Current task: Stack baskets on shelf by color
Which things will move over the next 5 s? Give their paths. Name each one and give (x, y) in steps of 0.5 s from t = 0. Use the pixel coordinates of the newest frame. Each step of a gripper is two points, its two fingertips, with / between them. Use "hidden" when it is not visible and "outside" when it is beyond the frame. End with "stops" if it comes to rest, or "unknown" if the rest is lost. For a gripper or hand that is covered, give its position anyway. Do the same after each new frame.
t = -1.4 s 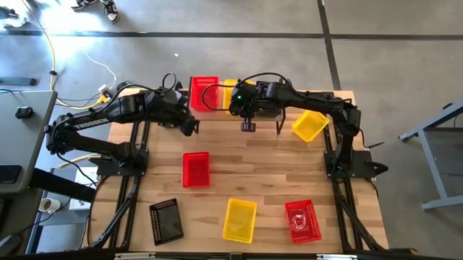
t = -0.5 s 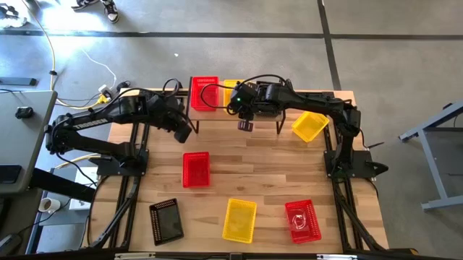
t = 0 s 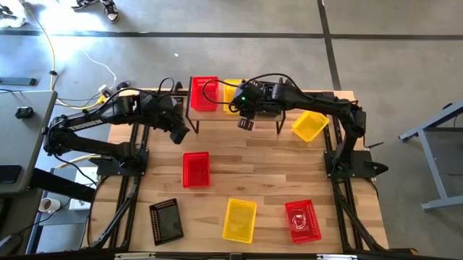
black plastic basket: (166, 221) (166, 221) (166, 221) (166, 221) (166, 221) (166, 221) (166, 221) (166, 221) (170, 230) (190, 207) (206, 178)
robot's left gripper: (185, 125)/(189, 130) (174, 134)/(178, 138) (164, 155)/(170, 160) (152, 175)/(159, 178) (140, 194)/(148, 197) (141, 213)/(150, 215) (147, 217)/(155, 219) (149, 222)/(156, 223) (158, 226)/(158, 226) (178, 204)/(179, 204) (194, 176)/(194, 176)
robot's right gripper: (241, 109)/(242, 104) (238, 117)/(240, 112) (236, 135)/(237, 129) (240, 140)/(241, 134) (241, 140)/(240, 134) (241, 140)/(241, 134) (241, 140)/(240, 134) (241, 140)/(240, 134) (241, 144)/(240, 138) (240, 168)/(237, 162) (238, 187)/(235, 181)

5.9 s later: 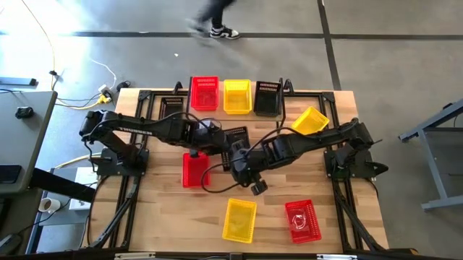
black plastic basket: (236, 149) (241, 147) (244, 145) (246, 148) (251, 152) (260, 137) (272, 109) (278, 91) (273, 89) (269, 92) (269, 94)
robot's left gripper: (225, 150)/(225, 150) (231, 149)/(231, 148) (232, 148)/(232, 148) (231, 149)/(234, 150) (230, 144)/(234, 146) (226, 134)/(229, 138) (221, 126)/(223, 131) (220, 123)/(222, 128) (219, 117)/(221, 121) stops
robot's right gripper: (238, 176)/(234, 168) (246, 169)/(242, 161) (247, 165)/(247, 165) (247, 167)/(247, 167) (250, 170)/(250, 170) (251, 165)/(251, 165) (259, 138)/(259, 138) (273, 107)/(273, 107) (269, 107)/(269, 107) (265, 108)/(265, 108) (266, 109)/(266, 109)

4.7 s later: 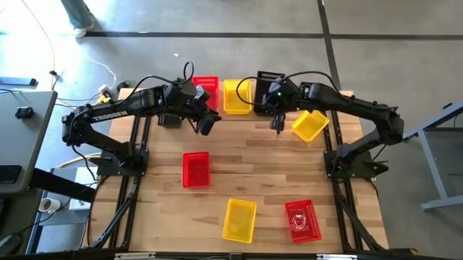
robot's left gripper: (218, 114)/(221, 118) (218, 114)/(221, 118) (218, 114)/(221, 118) (218, 114)/(221, 118) (216, 116)/(219, 120) (214, 118)/(217, 122) (205, 129)/(208, 134) (198, 162)/(199, 168) (193, 180)/(193, 187) (193, 184)/(193, 190) (196, 185)/(196, 191)
robot's right gripper: (266, 108)/(266, 108) (267, 109)/(267, 109) (268, 107)/(268, 107) (268, 108)/(269, 103) (269, 104)/(270, 99) (269, 105)/(270, 100) (267, 99)/(268, 94) (262, 104)/(265, 100) (257, 120)/(260, 115) (256, 133)/(258, 128) (259, 141)/(261, 135)

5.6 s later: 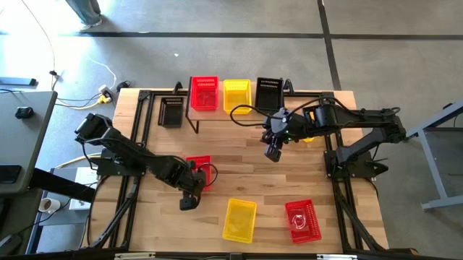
red plastic basket: (198, 174) (206, 151) (209, 125) (204, 97) (204, 87) (205, 88) (205, 90) stops
robot's left gripper: (197, 190)/(197, 190) (203, 176)/(203, 176) (208, 134)/(208, 134) (201, 105)/(201, 105) (202, 103)/(202, 103) (200, 104)/(200, 104) (201, 104)/(201, 104) (201, 102)/(201, 106) (200, 100)/(201, 108) (201, 88)/(203, 97) (202, 75)/(205, 84)
robot's right gripper: (261, 140)/(263, 134) (267, 135)/(269, 129) (274, 116)/(277, 111) (278, 103)/(282, 98) (279, 101)/(283, 97) (276, 107)/(280, 104) (277, 113)/(281, 109) (285, 125)/(289, 122) (295, 138)/(299, 134) (302, 143)/(306, 140) (303, 139)/(307, 136)

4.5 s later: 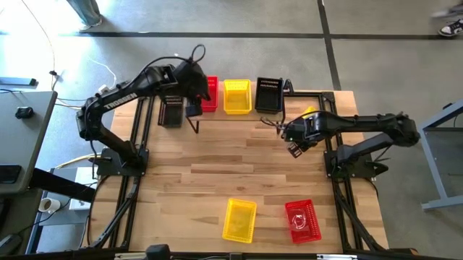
yellow plastic basket: (310, 125) (310, 125) (310, 125) (310, 126) (309, 127) (308, 104) (297, 63) (278, 64) (258, 76) (238, 87) (238, 90)
robot's left gripper: (201, 88)/(203, 97) (202, 75)/(205, 84) (202, 74)/(204, 84) (202, 74)/(204, 84) (202, 74)/(204, 84) (202, 74)/(204, 84) (197, 79)/(201, 88) (183, 91)/(188, 98) stops
robot's right gripper: (302, 143)/(306, 140) (303, 139)/(307, 136) (304, 139)/(308, 137) (305, 141)/(305, 141) (299, 144)/(299, 144) (303, 121)/(303, 121) (297, 85)/(297, 85) (271, 67)/(271, 67) (253, 87)/(253, 87) (249, 102)/(249, 102) (249, 105)/(249, 105)

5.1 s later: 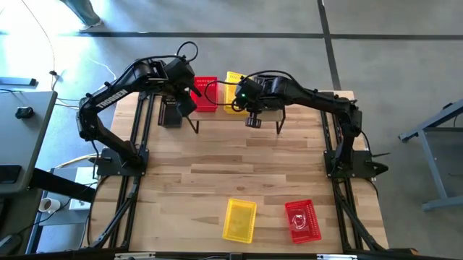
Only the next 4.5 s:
robot's left gripper: (183, 91)/(188, 99) (183, 91)/(188, 99) (183, 92)/(188, 99) (183, 91)/(188, 99) (183, 91)/(188, 99) (183, 93)/(188, 100) (183, 93)/(188, 100) (183, 93)/(188, 100) (180, 95)/(184, 103) (171, 106)/(175, 114)
robot's right gripper: (249, 105)/(249, 105) (249, 104)/(249, 103) (247, 103)/(248, 98) (261, 78)/(264, 73) (270, 61)/(273, 57) (266, 69)/(269, 66) (267, 74)/(271, 72) (267, 80)/(270, 77) (269, 74)/(272, 71) (274, 75)/(277, 72)

